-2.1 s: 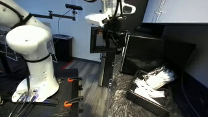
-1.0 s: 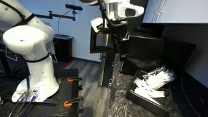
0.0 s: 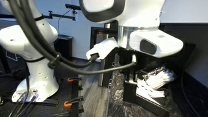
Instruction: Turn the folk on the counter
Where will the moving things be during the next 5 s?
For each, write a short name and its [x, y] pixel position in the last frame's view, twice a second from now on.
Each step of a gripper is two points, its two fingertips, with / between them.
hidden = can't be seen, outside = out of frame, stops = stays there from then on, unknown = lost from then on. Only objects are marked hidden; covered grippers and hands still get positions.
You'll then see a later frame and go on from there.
gripper: [128, 104]/[129, 85] outside/[128, 102] outside/[123, 110] outside outside/[131, 116] outside outside outside outside outside outside

